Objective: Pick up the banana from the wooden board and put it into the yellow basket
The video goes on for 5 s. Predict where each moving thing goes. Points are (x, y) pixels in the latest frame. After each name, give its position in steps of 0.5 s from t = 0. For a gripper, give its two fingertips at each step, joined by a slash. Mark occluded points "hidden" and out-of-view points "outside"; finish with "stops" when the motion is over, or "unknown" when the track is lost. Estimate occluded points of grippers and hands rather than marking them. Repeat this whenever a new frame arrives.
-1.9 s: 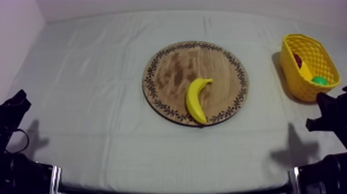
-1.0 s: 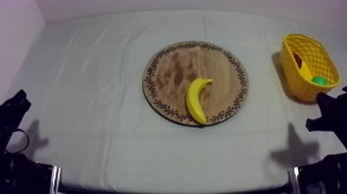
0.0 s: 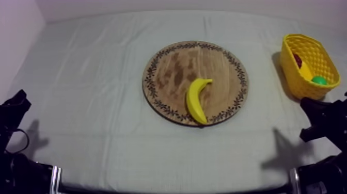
yellow banana: (196, 100) (196, 100) (196, 100) (196, 100) (196, 100) (196, 100) (196, 100) (196, 100) (196, 100) (195, 100) (200, 89)
robot's right gripper: (305, 100)/(305, 100) (310, 86)/(310, 86) (308, 26)/(309, 26) (248, 18)/(249, 18) (229, 33)/(232, 32) (210, 40)/(245, 36) (201, 66)/(242, 58) (187, 95)/(224, 86) (176, 99)/(211, 91) (177, 95)/(207, 90) (188, 93)/(203, 90)

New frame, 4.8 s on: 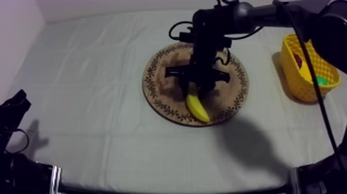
yellow banana: (195, 100) (206, 74) (218, 47) (229, 21) (274, 19) (318, 33) (330, 48) (322, 62) (310, 72) (309, 75) (308, 75)
robot's right gripper: (186, 93)/(203, 90) (190, 88)/(204, 85) (196, 52)/(212, 50) (213, 7)/(231, 7) (259, 8)/(274, 8) (315, 21)/(327, 22) (322, 30)/(334, 32) (308, 55)/(320, 56) (293, 60)/(318, 61) (298, 53)/(325, 55) (314, 46)/(336, 49)

